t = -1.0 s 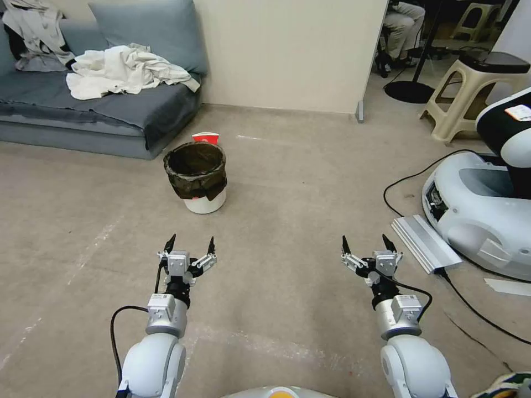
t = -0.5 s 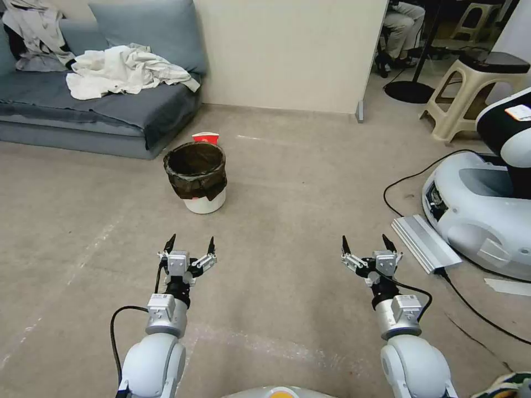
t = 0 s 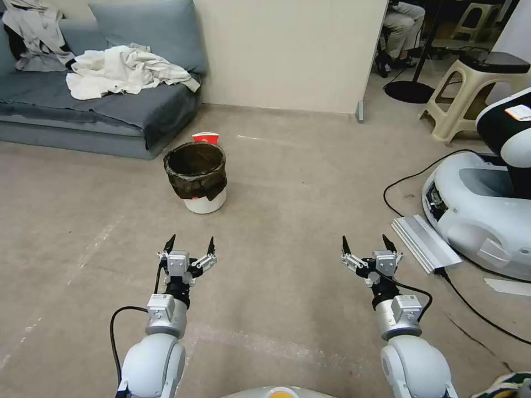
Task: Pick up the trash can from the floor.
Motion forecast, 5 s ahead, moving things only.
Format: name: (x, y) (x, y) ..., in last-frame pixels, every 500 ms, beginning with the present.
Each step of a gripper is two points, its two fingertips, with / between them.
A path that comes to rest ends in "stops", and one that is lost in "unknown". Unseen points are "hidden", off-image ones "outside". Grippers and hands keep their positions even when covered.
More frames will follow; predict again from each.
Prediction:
white trash can with black liner: (197, 177) (197, 177) (203, 177) (217, 175) (240, 172) (253, 171) (253, 179) (252, 194) (249, 218) (247, 248) (246, 257)
robot's left gripper: (176, 235)/(214, 237) (160, 237)/(202, 236) (148, 240)/(193, 239) (146, 243)/(192, 240) (145, 243)/(190, 240) (141, 242)/(187, 239) (139, 241)/(186, 239) stops
robot's right gripper: (383, 232)/(344, 234) (408, 230)/(364, 228) (422, 224)/(373, 220) (420, 225)/(372, 221) (418, 224)/(370, 221) (417, 222)/(369, 219) (414, 221)/(367, 219) stops

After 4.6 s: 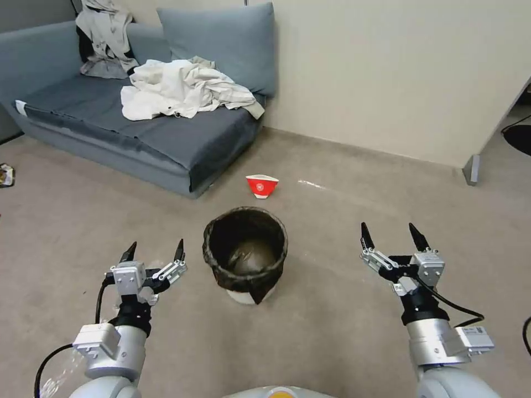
white trash can with black liner: (246, 255) (246, 257) (246, 260) (246, 262) (246, 262) (246, 262) (246, 262) (246, 262) (246, 261) (239, 251) (232, 244)
robot's left gripper: (137, 243)/(184, 239) (135, 242)/(182, 238) (155, 248)/(195, 241) (179, 249)/(213, 244) (193, 245)/(224, 241) (196, 249)/(226, 245) (197, 252)/(226, 247) (207, 251)/(220, 248) (214, 248)/(214, 247) (213, 240)/(213, 240) (194, 232)/(194, 232)
robot's right gripper: (411, 221)/(364, 221) (412, 220)/(364, 220) (412, 222)/(364, 222) (413, 225)/(366, 225) stops

